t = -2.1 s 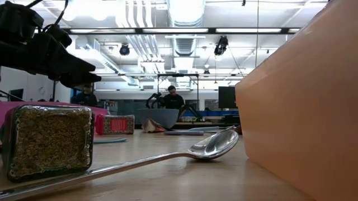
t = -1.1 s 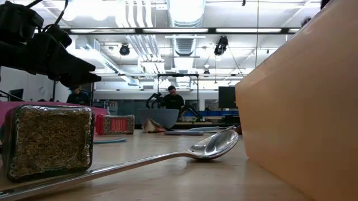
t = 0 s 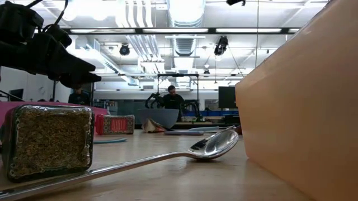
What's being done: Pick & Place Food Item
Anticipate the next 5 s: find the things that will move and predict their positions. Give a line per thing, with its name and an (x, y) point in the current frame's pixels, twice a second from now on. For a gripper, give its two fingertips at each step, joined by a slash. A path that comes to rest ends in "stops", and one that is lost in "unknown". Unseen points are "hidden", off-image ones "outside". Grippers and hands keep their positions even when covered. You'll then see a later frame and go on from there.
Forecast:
robot's left gripper: (101, 80)/(94, 70) (101, 80)/(94, 70) (101, 80)/(94, 70) (101, 80)/(94, 70) (101, 80)/(94, 70) (101, 80)/(94, 70) (101, 80)/(94, 70) (101, 80)/(94, 70) (101, 80)/(94, 70) (100, 80)/(94, 69) (94, 84)/(100, 63)
robot's right gripper: outside/(227, 4) outside/(181, 19) (110, 32)/(134, 52) (130, 19)/(152, 35) outside/(181, 8) (233, 1)/(232, 21) outside/(253, 17) outside/(256, 4) stops

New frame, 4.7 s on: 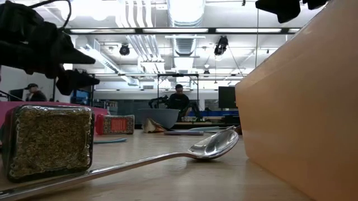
robot's left gripper: (99, 81)/(95, 62) (98, 74)/(106, 52) (91, 70)/(113, 49) (63, 60)/(99, 43) (47, 52)/(83, 38) (49, 50)/(85, 36) (25, 40)/(73, 34) (79, 35)/(112, 26) (81, 38)/(111, 45) (47, 52)/(92, 55) (45, 72)/(90, 76)

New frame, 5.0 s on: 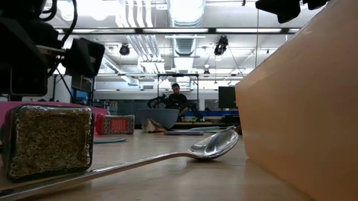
robot's left gripper: (45, 72)/(90, 76) (24, 65)/(81, 74) (17, 78)/(73, 82) (10, 92)/(68, 92) (16, 84)/(76, 87) (57, 88)/(96, 86) outside/(80, 82) outside/(53, 101) outside/(65, 121) outside/(66, 123) outside/(51, 124)

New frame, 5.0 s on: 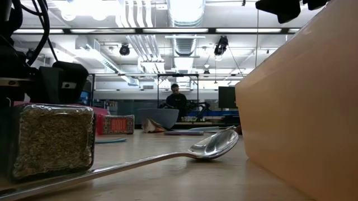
green-labelled glass spice jar: (49, 142) (43, 142) (38, 143) (38, 143) (39, 142) (33, 139) (25, 130) (26, 130) (31, 138) (34, 138) (40, 137)
robot's left gripper: outside/(51, 124) outside/(47, 123) outside/(48, 133) outside/(47, 134) outside/(43, 135) outside/(44, 133) outside/(44, 133) outside/(48, 131) outside/(48, 125) outside/(50, 124) outside/(55, 117)

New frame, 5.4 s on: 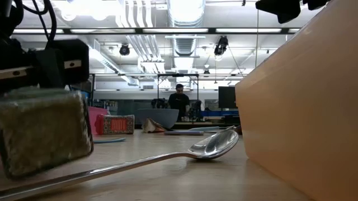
green-labelled glass spice jar: (45, 131) (54, 87) (80, 34) (89, 33) (87, 62) (86, 82) (101, 86) (117, 102) (121, 106) stops
robot's left gripper: (5, 122)/(58, 106) (21, 95)/(68, 77) (64, 59)/(83, 28) (80, 40)/(84, 2) (86, 45)/(91, 15) (89, 63)/(91, 37) (104, 60)/(108, 46) (119, 81)/(126, 71) (125, 84)/(135, 72) (124, 86)/(135, 72) (123, 87)/(133, 73)

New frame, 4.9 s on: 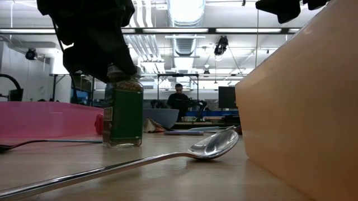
robot's left gripper: (123, 87)/(133, 73) (123, 86)/(133, 73) (124, 86)/(134, 72) (120, 88)/(132, 71) (119, 71)/(132, 49) (121, 33)/(134, 9) (109, 21)/outside (112, 28)/(113, 3) (109, 48)/(104, 25) (90, 72)/(87, 55) (97, 93)/(102, 82)

